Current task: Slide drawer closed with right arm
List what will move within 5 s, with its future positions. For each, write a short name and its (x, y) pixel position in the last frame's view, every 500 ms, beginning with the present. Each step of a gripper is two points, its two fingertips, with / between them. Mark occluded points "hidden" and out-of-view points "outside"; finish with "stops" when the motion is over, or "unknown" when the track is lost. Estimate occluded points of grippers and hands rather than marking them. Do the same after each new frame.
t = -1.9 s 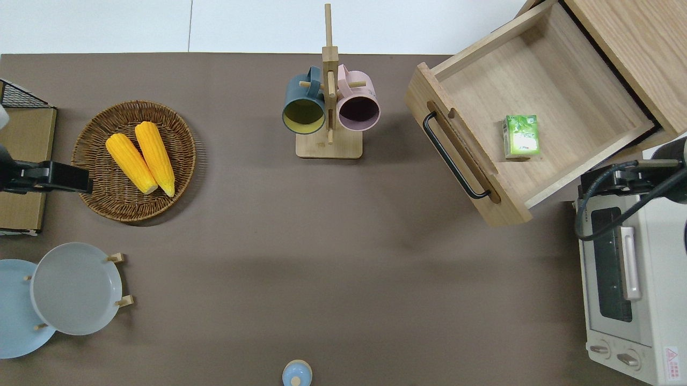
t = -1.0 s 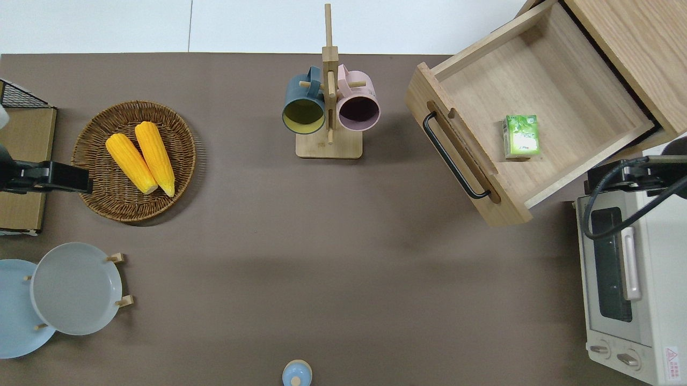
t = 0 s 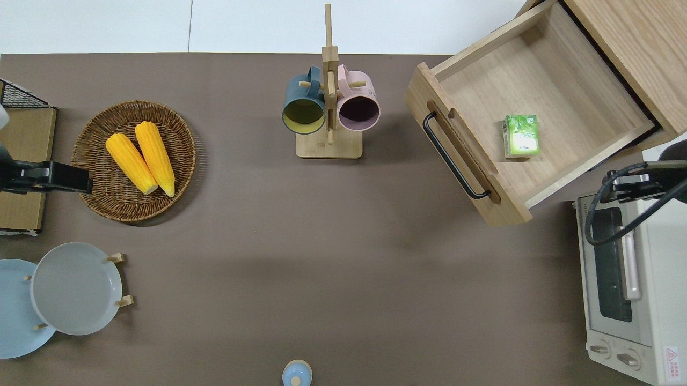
wooden drawer with black handle: (528, 113) (528, 113) (528, 113) (528, 113) (528, 113) (528, 113) (528, 113) (528, 113) (530, 111) (535, 109) (543, 103)
right gripper: (603, 180)/(603, 194) (611, 182)/(611, 196) (615, 183)/(615, 197) (496, 195)/(496, 209) (440, 178)/(443, 192) (428, 171)/(434, 183) (437, 160)/(444, 171) (445, 153)/(452, 164) (453, 148)/(461, 159) (465, 142)/(472, 152) (478, 133)/(485, 144)

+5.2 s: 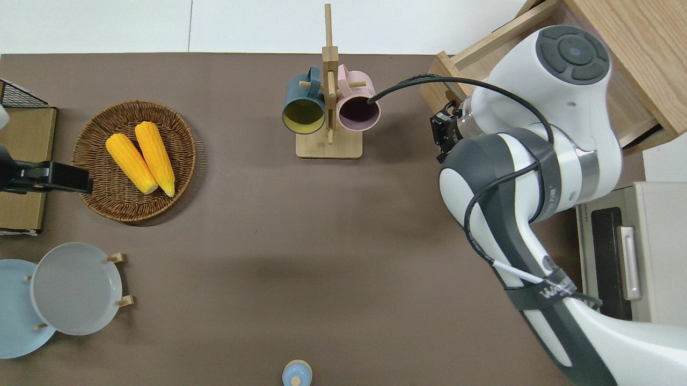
wooden drawer with black handle: (549, 100) (584, 79) (600, 69) (615, 59) (629, 51) (637, 46) (645, 41) stops
right gripper: (483, 130)/(491, 140) (518, 113)/(526, 123) (536, 107)/(543, 118) (552, 103)/(559, 113) (567, 98)/(575, 109) (578, 97)/(586, 107) (590, 95)/(597, 106) (579, 101)/(587, 112) (561, 109)/(568, 121) (540, 129)/(546, 141) (532, 157)/(536, 170)

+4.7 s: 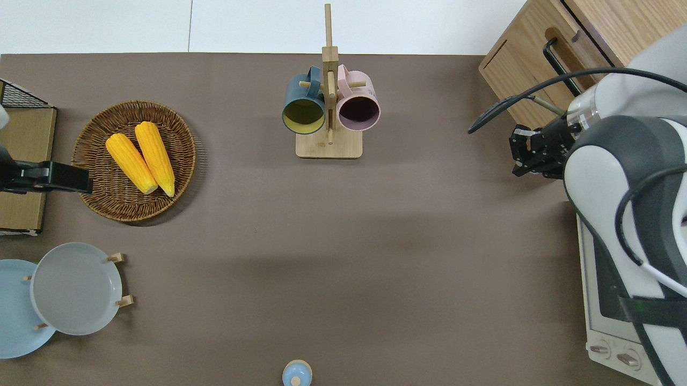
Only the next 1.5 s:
right gripper: (528, 144)/(534, 157) (535, 168)/(539, 182) (566, 182)/(568, 195) (599, 195)/(600, 208)

